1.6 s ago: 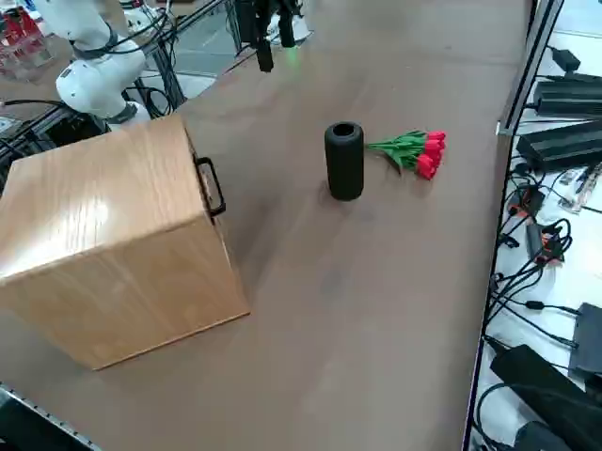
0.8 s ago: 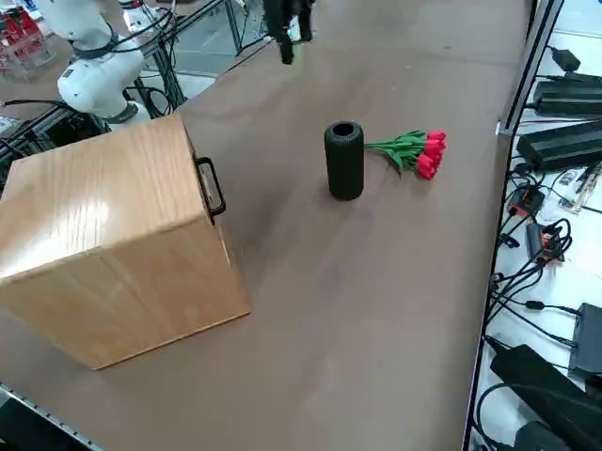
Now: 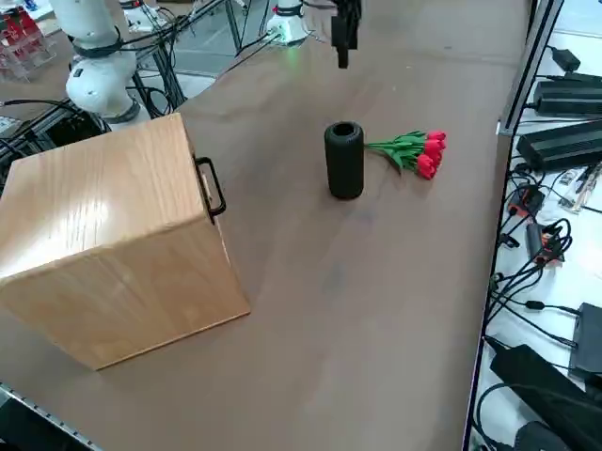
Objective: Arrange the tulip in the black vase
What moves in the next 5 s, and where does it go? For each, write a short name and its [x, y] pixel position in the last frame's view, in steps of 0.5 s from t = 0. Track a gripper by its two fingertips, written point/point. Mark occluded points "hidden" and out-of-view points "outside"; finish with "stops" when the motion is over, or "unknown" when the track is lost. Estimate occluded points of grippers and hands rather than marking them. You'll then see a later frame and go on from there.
red tulip bouquet: [406, 152] [406, 152] [406, 152] [406, 152] [406, 152] [406, 152] [406, 152] [406, 152] [406, 152] [414, 142] [425, 129]
gripper: [344, 67]/[354, 50] [365, 97]/[377, 80] [378, 118]/[388, 102] [378, 134]/[387, 117] [378, 147]/[387, 131] [377, 151]/[387, 135] [375, 154]/[385, 139] [372, 156]/[381, 142] [370, 158]/[378, 145] [375, 153]/[377, 150] [389, 137]/[390, 135]

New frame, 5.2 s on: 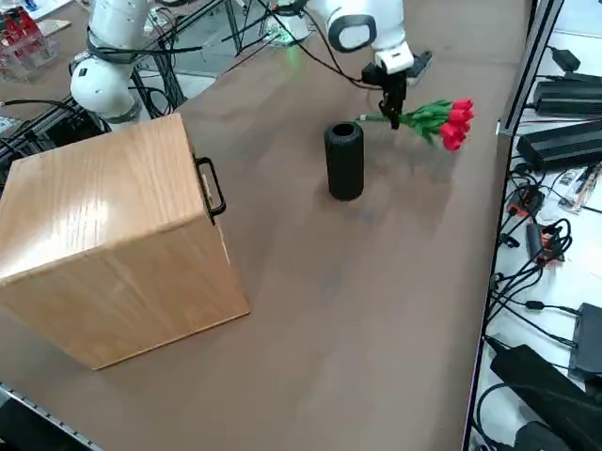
red tulip bouquet: [430, 122] [447, 81] [444, 56] [422, 46] [400, 35] [382, 30] [368, 32] [357, 36] [352, 40] [349, 44] [347, 52]
gripper: [397, 126]/[399, 124] [411, 102]/[413, 100] [411, 64]/[413, 63] [401, 59]/[406, 59] [382, 62]/[387, 63] [372, 74]/[377, 74] [364, 73]/[369, 73] [352, 77]/[357, 78] [347, 88]/[352, 88] [344, 92]/[349, 92] [342, 96]/[347, 96]

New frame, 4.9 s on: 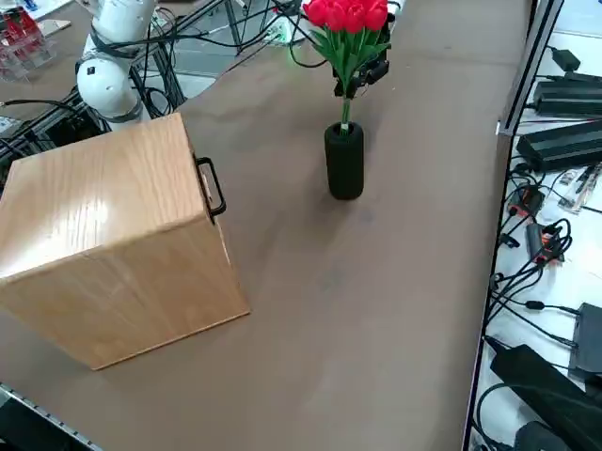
red tulip bouquet: [347, 47] [348, 65] [349, 83] [348, 95] [346, 101] [343, 106] stops
gripper: [342, 94]/[347, 95] [342, 101]/[346, 102] [337, 100]/[353, 103] [329, 94]/[366, 102] [333, 83]/[370, 88] [337, 72]/[373, 76] [347, 67]/[383, 75] [356, 47]/[388, 60] [363, 39]/[394, 50] [362, 50]/[390, 52] [349, 77]/[372, 64]

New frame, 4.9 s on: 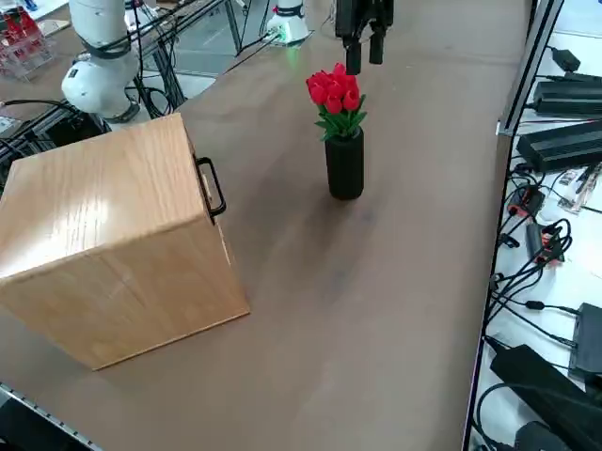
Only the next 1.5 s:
gripper: [352, 73]/[376, 63] [332, 84]/[354, 63] [305, 70]/[327, 48] [289, 64]/[307, 42]

